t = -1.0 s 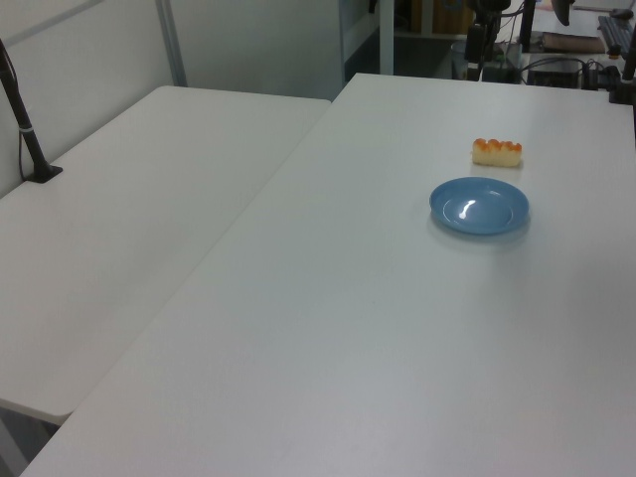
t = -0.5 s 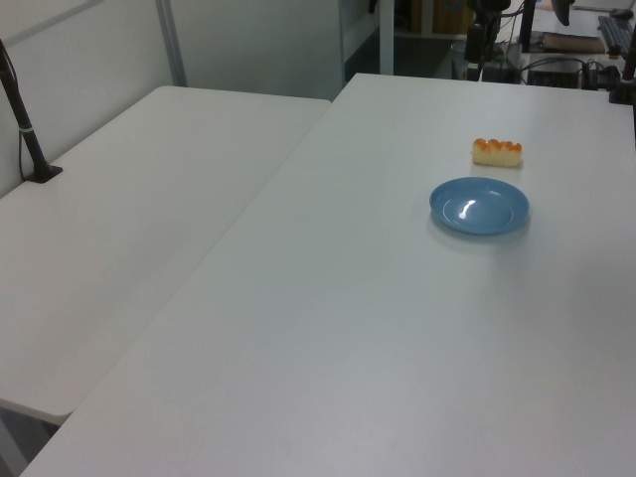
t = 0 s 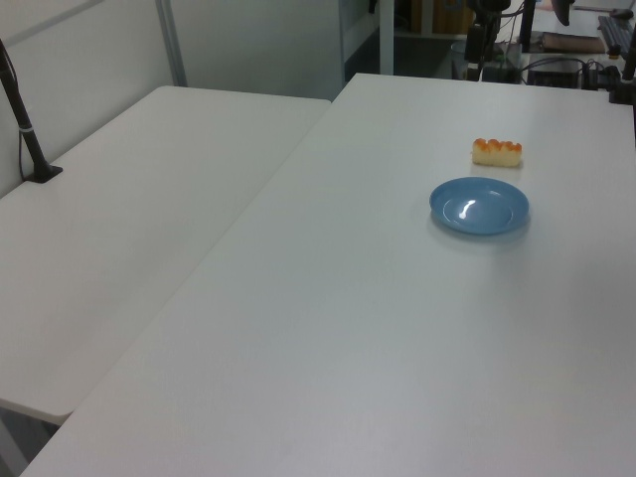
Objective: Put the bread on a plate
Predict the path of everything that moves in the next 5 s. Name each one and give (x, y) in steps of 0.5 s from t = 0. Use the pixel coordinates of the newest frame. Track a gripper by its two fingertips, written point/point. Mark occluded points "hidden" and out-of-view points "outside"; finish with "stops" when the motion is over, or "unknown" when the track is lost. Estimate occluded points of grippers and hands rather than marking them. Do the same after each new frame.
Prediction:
bread loaf with orange top: (497, 153) (497, 153) (497, 153) (497, 153) (497, 153) (497, 153) (498, 152) (495, 152) (489, 142) (467, 148) (461, 183)
gripper: (485, 61)/(473, 79) (487, 59)/(475, 77) (501, 55)/(491, 72) (510, 69)/(502, 87) (500, 106)/(493, 124) (497, 132)/(491, 150) (499, 143)/(494, 158) (496, 148)/(493, 159) (490, 136)/(486, 147) (466, 143)/(461, 154) (460, 175)/(455, 188)

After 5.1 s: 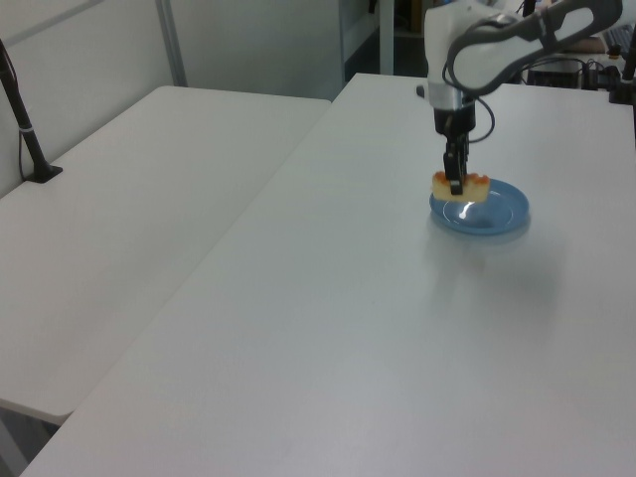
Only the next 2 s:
bread loaf with orange top: (460, 187) (472, 205) (478, 211) stops
gripper: (462, 180)/(457, 193) (475, 191)/(470, 210) (465, 154)/(453, 173) (478, 72)/(467, 90) (489, 63)/(477, 80)

